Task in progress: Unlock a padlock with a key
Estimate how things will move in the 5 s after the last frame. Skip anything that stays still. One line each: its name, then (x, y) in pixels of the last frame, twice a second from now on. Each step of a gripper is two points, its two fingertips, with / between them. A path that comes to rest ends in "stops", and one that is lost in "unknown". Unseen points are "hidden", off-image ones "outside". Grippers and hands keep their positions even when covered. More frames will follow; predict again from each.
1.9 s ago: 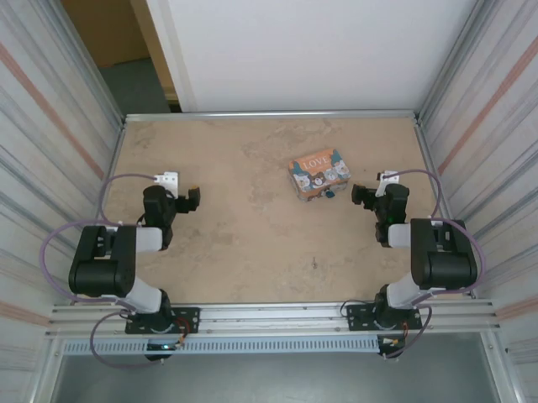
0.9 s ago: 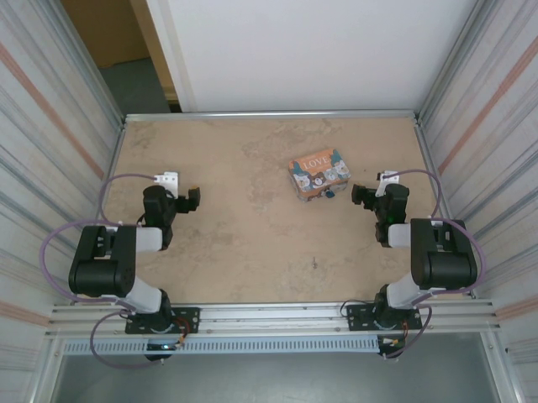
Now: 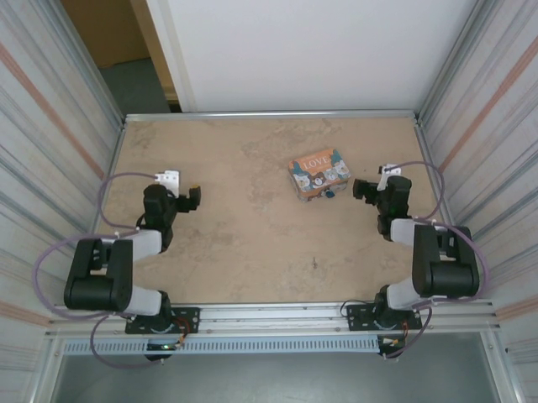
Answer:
orange LOVE tin box: (319, 175) (319, 175) (319, 175) (319, 175) (319, 175) (318, 176) (300, 184) (288, 190) stops
small blue padlock: (330, 194) (330, 194) (330, 194) (330, 194) (330, 194) (323, 196) (299, 205) (281, 210) stops
robot's left gripper: (163, 183)/(192, 184) (166, 169)/(196, 165) (249, 181)/(274, 181) (279, 186)/(297, 179) (295, 182)/(310, 173) (294, 181)/(309, 172) (274, 183)/(289, 174) (262, 182)/(278, 172) (256, 179)/(273, 169) (234, 186)/(251, 178) (237, 230)/(256, 226)
robot's right gripper: (361, 179)/(389, 182) (369, 168)/(394, 175) (354, 164)/(374, 174) (341, 161)/(360, 171) (329, 160)/(347, 168) (326, 167)/(343, 173) (307, 184)/(325, 189) (292, 198)/(311, 202) (292, 198)/(314, 201) (313, 215)/(335, 216) (320, 259)/(336, 262)

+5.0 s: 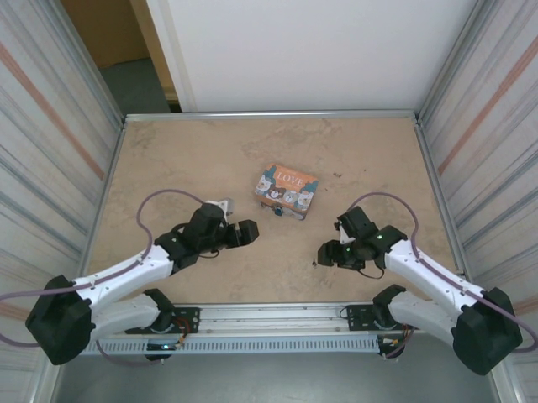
small metal key: (314, 263) hidden hidden hidden hidden hidden (296, 221) (282, 213) (277, 216) hidden hidden
robot's left gripper: (237, 230)/(256, 226) (240, 229)/(260, 225) (241, 230)/(260, 225) (241, 229)/(260, 224) (239, 228)/(259, 223) (232, 220)/(250, 212) (250, 217)/(257, 201) (278, 223)/(279, 203) (283, 215)/(281, 198) (280, 210)/(279, 199) (279, 209)/(279, 203)
robot's right gripper: (320, 260)/(336, 262) (317, 264)/(325, 265) (312, 262)/(318, 263) (312, 263)/(317, 264) (313, 262)/(313, 262) (306, 244)/(306, 244) (300, 224)/(300, 224) (286, 207)/(286, 207) (277, 214)/(277, 214) stops

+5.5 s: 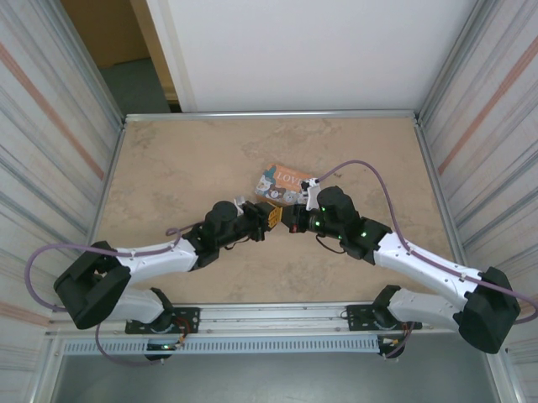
robot's left gripper: (279, 208)/(278, 206) (272, 206)/(272, 205) (262, 190)/(262, 190) (262, 185)/(262, 185) (261, 184)/(261, 184) (261, 184)/(261, 184) (261, 185)/(261, 185) (261, 184)/(261, 184) (260, 184)/(260, 184) (247, 187)/(251, 186) (221, 206)/(235, 207)
robot's right gripper: (279, 211)/(279, 211) (281, 208)/(285, 208) (285, 194)/(291, 195) (270, 202)/(275, 202) (266, 204)/(270, 203) (266, 202)/(269, 202) (262, 203)/(265, 203) (261, 202)/(262, 202) (263, 202)/(263, 202) (277, 206)/(277, 206) (297, 209)/(297, 209)

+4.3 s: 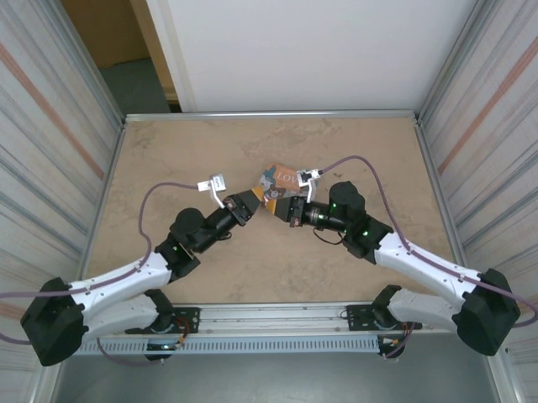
robot's left gripper: (256, 186)/(258, 186) (228, 197)/(236, 197) (222, 218)/(239, 219) (230, 222)/(248, 223) (234, 223)/(251, 222) (248, 217)/(263, 217) (266, 209)/(280, 211) (270, 210)/(282, 212) (271, 208)/(284, 210) (274, 206)/(285, 207) (280, 209)/(289, 209)
robot's right gripper: (268, 203)/(268, 203) (293, 208)/(293, 208) (296, 206)/(296, 206) (287, 193)/(287, 193) (283, 191)/(283, 191) stops

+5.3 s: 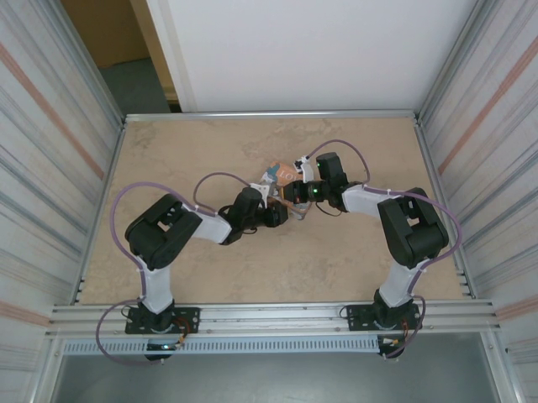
robot's left gripper: (280, 209)/(288, 209) (281, 208)/(287, 208) (282, 208)/(287, 207) (282, 213)/(286, 212) (282, 217)/(286, 215) stops
robot's right gripper: (280, 193)/(280, 193) (279, 194)/(279, 194) (279, 195)/(279, 195) (296, 195)/(296, 195) (307, 229)/(307, 229) (304, 245)/(304, 245) (299, 242)/(299, 242) (294, 234)/(294, 234) (295, 230)/(295, 230) stops

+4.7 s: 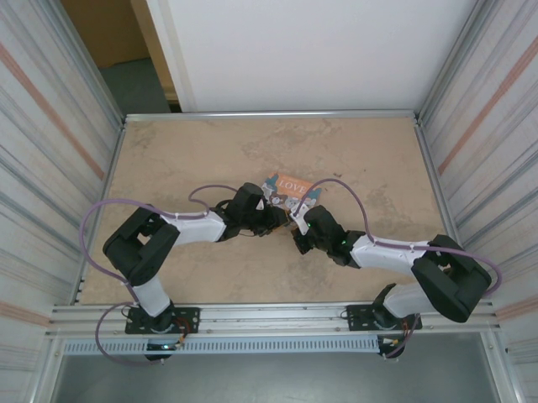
small metal key: (290, 229) (291, 226) (291, 222) (292, 219) (291, 218) (290, 217) (289, 216) (287, 216) (286, 217) (286, 222) (287, 223)
robot's right gripper: (294, 228)/(294, 228) (295, 226)/(295, 226) (296, 223)/(296, 223) (295, 222)/(295, 222) (293, 221)/(293, 221) (291, 219)/(291, 219) (290, 218)/(290, 218) (287, 217)/(287, 217) (287, 218)/(287, 218) (287, 225)/(287, 225) (287, 224)/(287, 224)

